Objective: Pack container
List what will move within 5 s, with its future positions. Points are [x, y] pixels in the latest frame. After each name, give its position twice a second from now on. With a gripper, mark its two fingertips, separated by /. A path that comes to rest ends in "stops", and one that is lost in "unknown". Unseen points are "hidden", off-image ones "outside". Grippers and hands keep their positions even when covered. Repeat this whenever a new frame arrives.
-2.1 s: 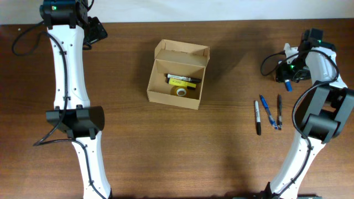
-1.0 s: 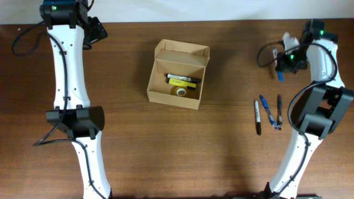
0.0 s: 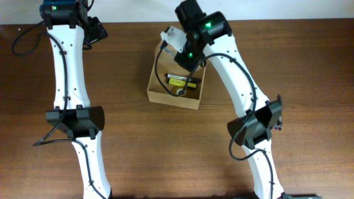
white marker with blue cap: [181, 58] [184, 86] [182, 90] stops
slim grey marker with black cap: hidden hidden hidden [258, 118] [258, 118] [258, 118] [257, 115] [255, 111] [254, 106] [244, 60] [198, 73]
robot's right gripper: [183, 63]/[183, 63] [187, 91]/[190, 85] [178, 83]/[186, 71] [219, 59]/[238, 41] [253, 100]/[273, 96] [247, 110]/[263, 109] [248, 116]/[263, 116] [250, 117]/[261, 117] [253, 112]/[253, 112] [240, 59]/[241, 59] [189, 66]/[189, 66]

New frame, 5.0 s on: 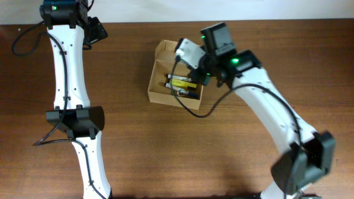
white marker with blue cap: [182, 91] [182, 91] [181, 92] [176, 99] stops
slim grey marker with black cap: [198, 73] [186, 80] [182, 89] stops
blue pen: hidden hidden hidden hidden hidden [269, 112] [269, 112] [269, 112] [269, 112] [269, 112] [264, 102]
robot's right gripper: [189, 66]/[189, 66] [178, 75]/[178, 75] [177, 92]/[180, 86] [171, 77]/[179, 63] [234, 27]/[254, 16] [277, 86]/[294, 86] [264, 108]/[278, 107] [259, 112]/[272, 109] [262, 111]/[274, 108] [263, 114]/[272, 112] [268, 114]/[268, 114]

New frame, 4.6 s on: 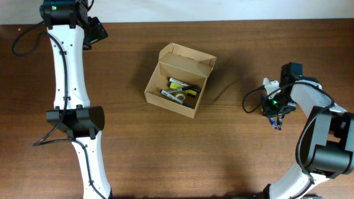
blue pen: [269, 112] [263, 98] [238, 91] [203, 87] [178, 86] [177, 92] stops
robot's right gripper: [264, 114]/[272, 113] [265, 111]/[265, 111] [242, 55]/[243, 55] [183, 63]/[184, 63] [179, 89]/[179, 89] [177, 96]/[180, 89] [189, 74]/[196, 62] [289, 48]/[312, 43] [267, 100]/[283, 100] [269, 103]/[285, 102] [269, 110]/[281, 110]

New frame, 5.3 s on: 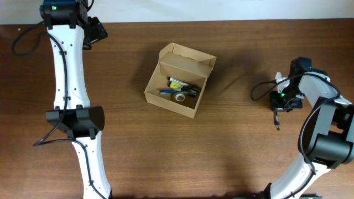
black pen: [275, 113] [268, 89] [234, 59] [181, 76] [176, 89] [176, 93] [175, 95] stops
robot's left gripper: [71, 50]/[97, 37] [71, 50]/[97, 37] [71, 50]/[97, 37] [71, 50]/[97, 37] [71, 50]/[97, 37] [70, 50]/[97, 37] [71, 50]/[97, 37] [71, 50]/[97, 37] [71, 50]/[97, 37] [79, 38]/[106, 26] [103, 66]/[129, 63]
robot's right gripper: [275, 110]/[275, 110] [275, 89]/[275, 89] [221, 49]/[221, 49] [177, 77]/[178, 77] [172, 91]/[172, 89] [171, 91]/[172, 88] [172, 76]/[178, 69] [228, 29]/[241, 21] [272, 28]/[290, 26] [258, 49]/[276, 48] [265, 57]/[282, 58]

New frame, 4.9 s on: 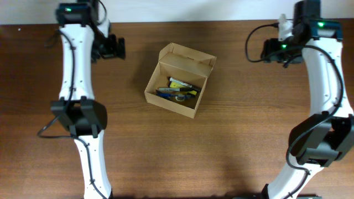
small tape roll: [180, 97] [180, 97] [187, 99] stops
robot's left gripper: [99, 61]/[125, 57] [127, 74]/[151, 76] [134, 77]/[158, 80] [131, 70]/[156, 72] [126, 62]/[150, 64] [125, 60]/[149, 62] [124, 57]/[142, 58] [134, 54]/[134, 54] [147, 68]/[147, 68] [155, 63]/[155, 63] [161, 64]/[161, 64]
robot's right gripper: [262, 57]/[279, 57] [268, 57]/[284, 59] [268, 56]/[284, 58] [258, 65]/[271, 67] [236, 75]/[243, 75] [216, 68]/[222, 68] [213, 63]/[218, 63] [209, 62]/[213, 62] [214, 65]/[214, 65] [211, 71]/[211, 71] [206, 66]/[206, 66]

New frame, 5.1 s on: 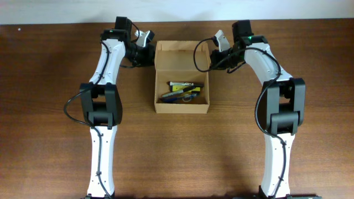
cardboard box with hinged lid: [182, 77] [182, 73] [181, 70] [181, 69] [181, 67] [181, 71] [180, 86] stops
robot's left gripper: [162, 62]/[162, 62] [165, 56]/[165, 56] [165, 42]/[165, 42] [164, 40]/[164, 40] [163, 36]/[163, 36] [161, 37]/[161, 37] [158, 42]/[158, 42] [147, 47]/[147, 47] [131, 49]/[131, 49] [155, 75]/[155, 75] [155, 88]/[155, 88]
robot's right gripper: [205, 66]/[205, 66] [203, 65]/[203, 65] [202, 60]/[202, 60] [205, 57]/[205, 57] [207, 48]/[207, 48] [209, 48]/[209, 48] [201, 52]/[201, 52] [208, 56]/[208, 56] [226, 64]/[226, 64] [211, 92]/[211, 92] [209, 92]/[209, 92]

